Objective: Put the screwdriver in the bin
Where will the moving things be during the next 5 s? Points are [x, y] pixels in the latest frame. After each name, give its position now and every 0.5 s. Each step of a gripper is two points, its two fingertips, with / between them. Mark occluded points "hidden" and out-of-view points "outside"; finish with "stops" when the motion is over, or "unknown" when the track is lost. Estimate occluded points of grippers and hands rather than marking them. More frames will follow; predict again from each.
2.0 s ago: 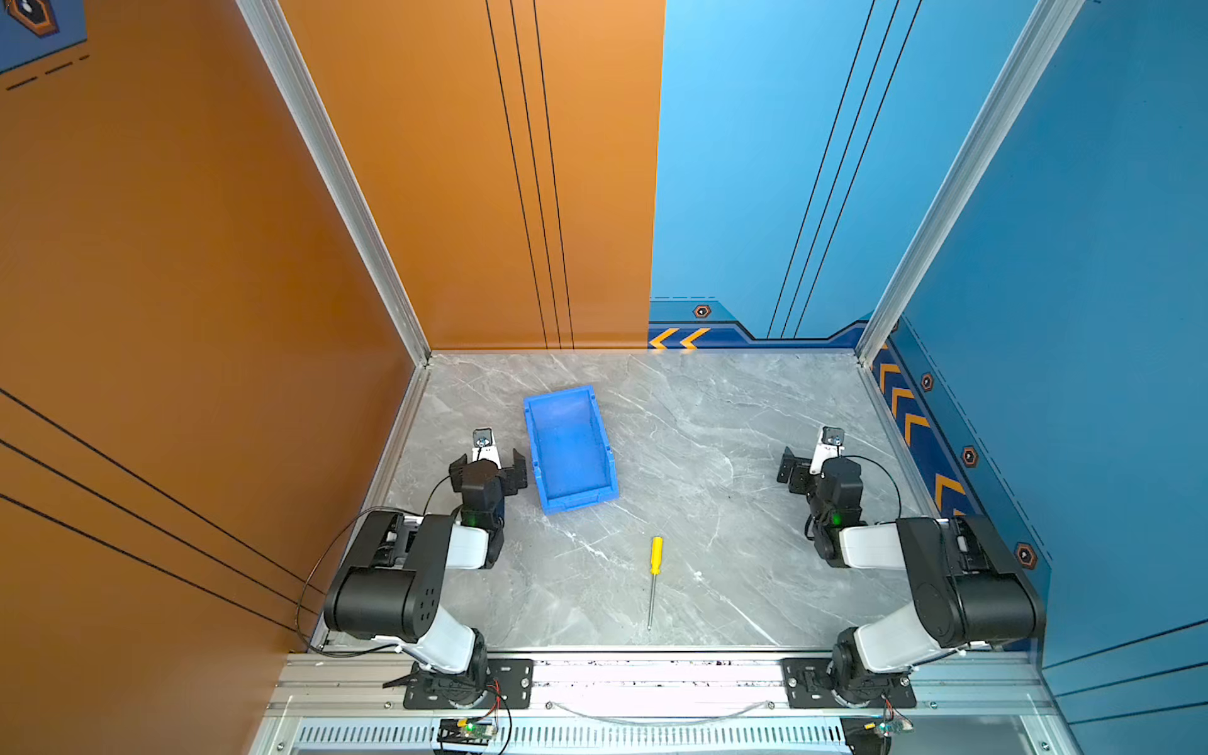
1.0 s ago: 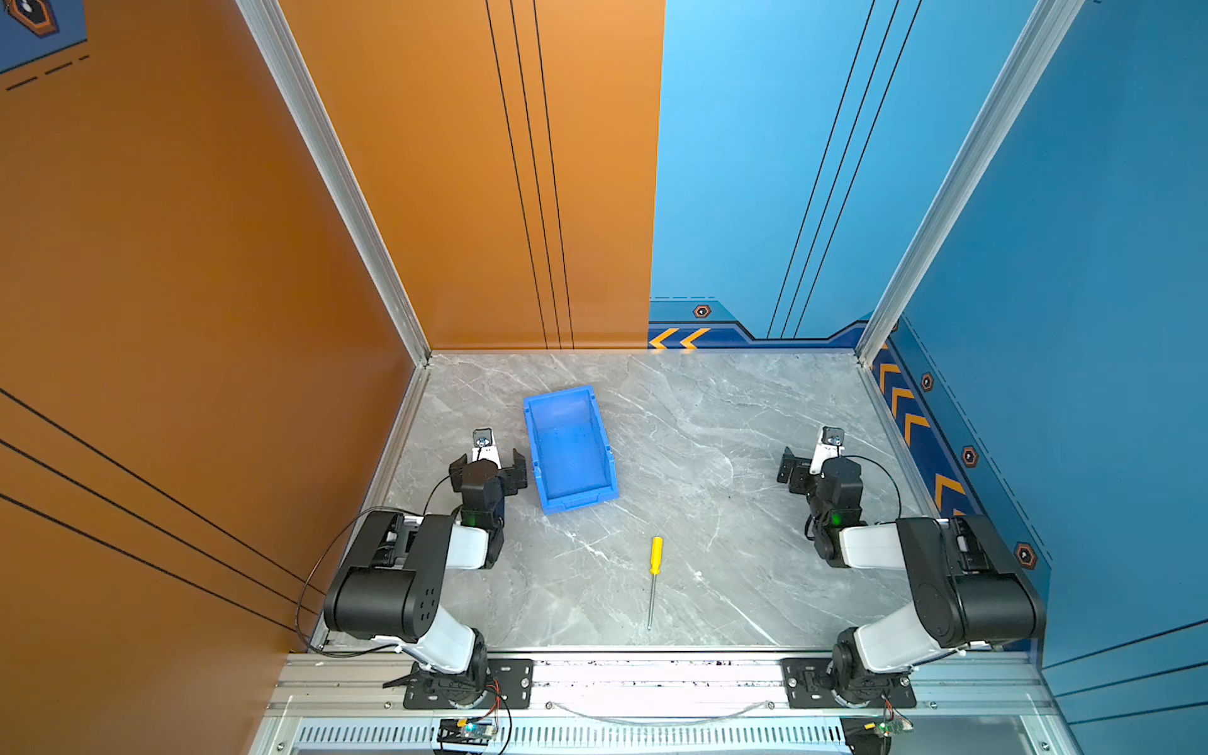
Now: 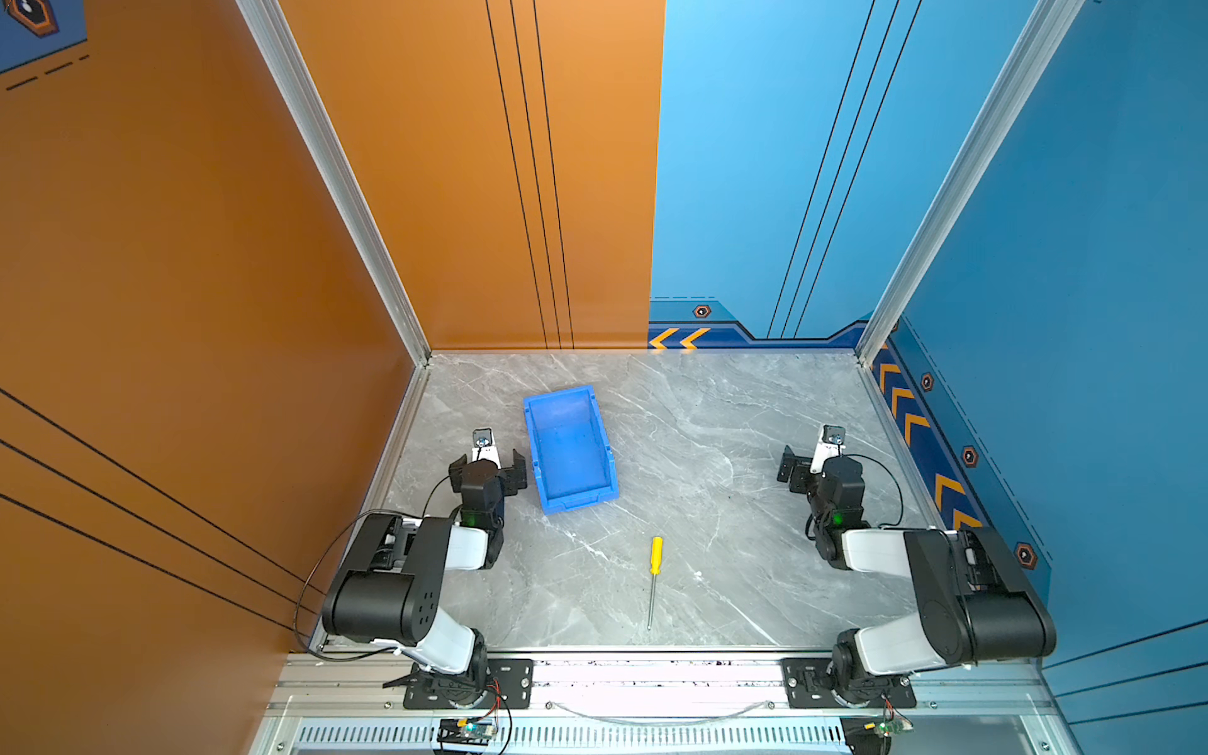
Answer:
yellow-handled screwdriver: [653, 576] [653, 576] [653, 576] [653, 576] [653, 576] [653, 576] [653, 576] [653, 576] [653, 576] [650, 574] [624, 537]
robot's left gripper: [468, 457]/[513, 452] [460, 447]/[509, 441] [456, 456]/[507, 445] [507, 477]/[558, 469] [573, 508]/[624, 508] [622, 533]/[670, 539] [638, 542]/[674, 547] [648, 552]/[669, 554] [655, 554]/[663, 555] [651, 554]/[660, 555] [637, 522]/[646, 523]
robot's right gripper: [788, 448]/[836, 454] [791, 441]/[842, 449] [780, 456]/[832, 467] [710, 510]/[753, 490] [700, 549]/[734, 519] [710, 571]/[740, 536] [705, 591]/[732, 547] [709, 586]/[738, 544] [711, 586]/[739, 543] [712, 583]/[742, 542] [701, 580]/[732, 539]

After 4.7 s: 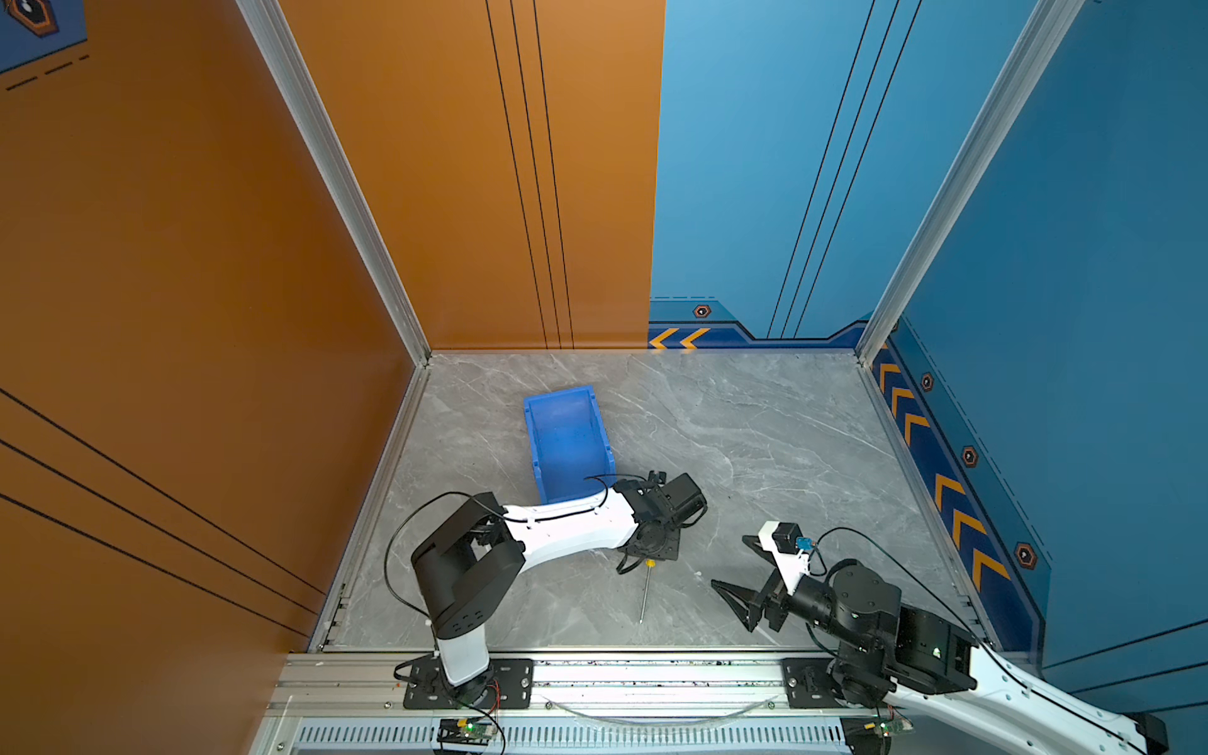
yellow-handled screwdriver: [649, 570] [607, 516] [574, 469] [568, 446] [573, 445] [571, 449] stops
robot's left gripper: [650, 545]/[658, 546] [614, 498]/[623, 498] [562, 440]/[571, 438] [562, 424]/[569, 422] [566, 427]/[573, 424] [565, 433]/[572, 431] [566, 438]/[573, 437] [568, 438]/[575, 436] [563, 435]/[577, 432] [557, 422]/[576, 418] [537, 449]/[576, 446]
robot's right gripper: [712, 583]/[741, 542] [690, 572]/[721, 530] [645, 545]/[676, 499] [623, 528]/[656, 484] [619, 518]/[653, 477] [616, 515]/[650, 474] [623, 507]/[658, 467] [630, 506]/[666, 466] [637, 506]/[674, 466] [659, 506]/[700, 469] [729, 479]/[781, 462]

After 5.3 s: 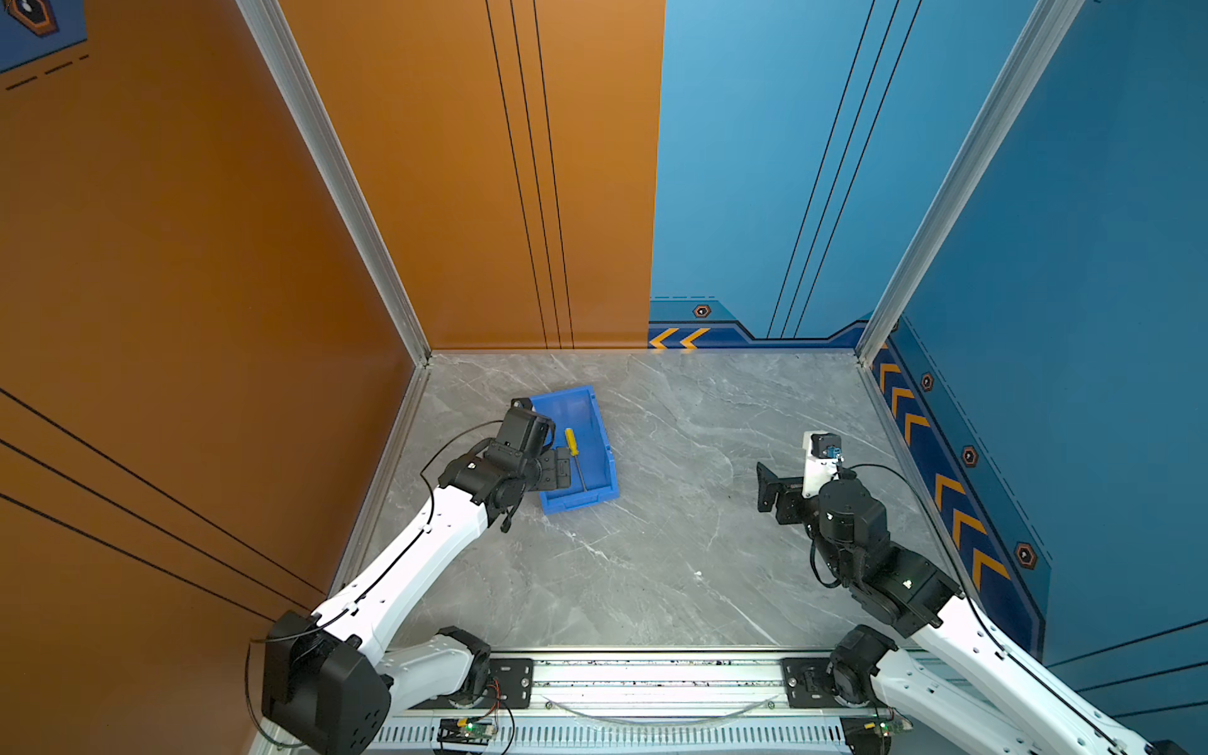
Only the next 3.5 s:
robot's left gripper: [512, 466]/[562, 462] [462, 488]/[512, 477] [449, 495]/[499, 486] [457, 477]/[505, 470] [465, 464]/[511, 459] [467, 461]/[512, 455] stops
robot's right gripper: [759, 465]/[815, 462] [806, 477]/[862, 491] [809, 481]/[861, 493] [803, 471]/[852, 482] [793, 452]/[840, 460] [784, 450]/[831, 456] stops

